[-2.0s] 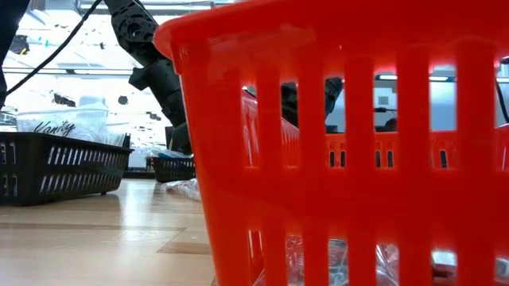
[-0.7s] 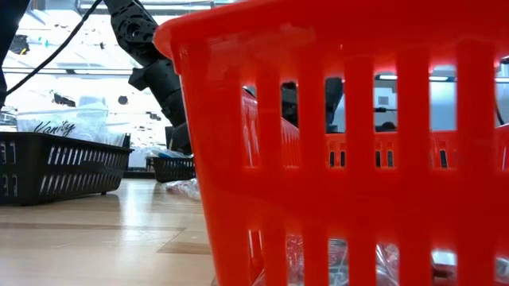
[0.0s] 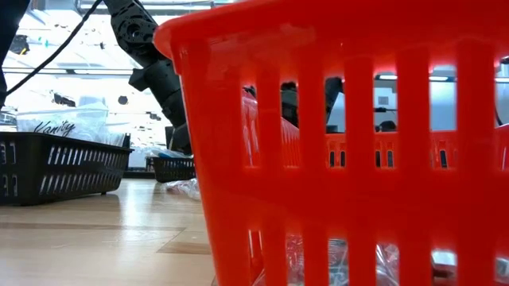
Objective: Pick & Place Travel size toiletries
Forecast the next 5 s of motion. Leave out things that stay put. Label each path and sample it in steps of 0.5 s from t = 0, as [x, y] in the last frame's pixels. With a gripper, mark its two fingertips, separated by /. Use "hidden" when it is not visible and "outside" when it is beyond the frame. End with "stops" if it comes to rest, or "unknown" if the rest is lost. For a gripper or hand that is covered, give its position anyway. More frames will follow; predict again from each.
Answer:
left gripper: [208, 176]/[223, 172] [207, 163]/[227, 156] [218, 99]/[237, 89] [230, 67]/[253, 59] [222, 63]/[246, 55] stops
right gripper: [262, 168]/[278, 173] [266, 158]/[285, 164] outside outside outside outside outside outside outside outside outside

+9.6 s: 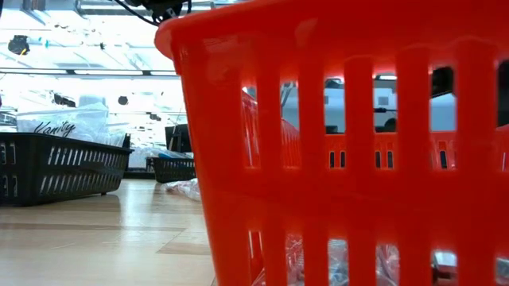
red plastic basket: [350, 151] [350, 151] [350, 151] [350, 151] [350, 151] [350, 151] [350, 151] [350, 151] [350, 151] [343, 151] [336, 151]
clear plastic toiletry packet: [334, 265] [334, 265] [334, 265] [334, 265] [334, 265] [334, 265] [334, 265] [334, 265] [334, 265] [327, 265] [319, 265]
small white wrapped toiletry: [469, 269] [469, 269] [469, 269] [469, 269] [469, 269] [469, 269] [469, 269] [469, 269] [469, 269] [464, 269] [458, 269]

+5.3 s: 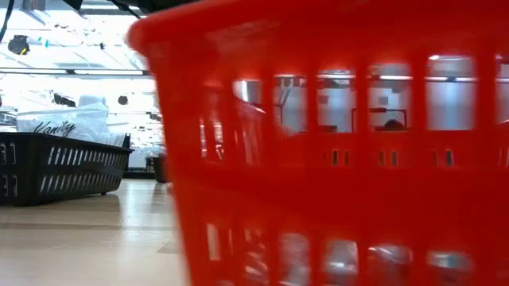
red plastic basket: [332, 151] [285, 154] [275, 154] stops
clear plastic toiletry packet: [315, 265] [216, 260] [196, 259] stops
small white wrapped toiletry: [455, 269] [324, 249] [298, 245] stops

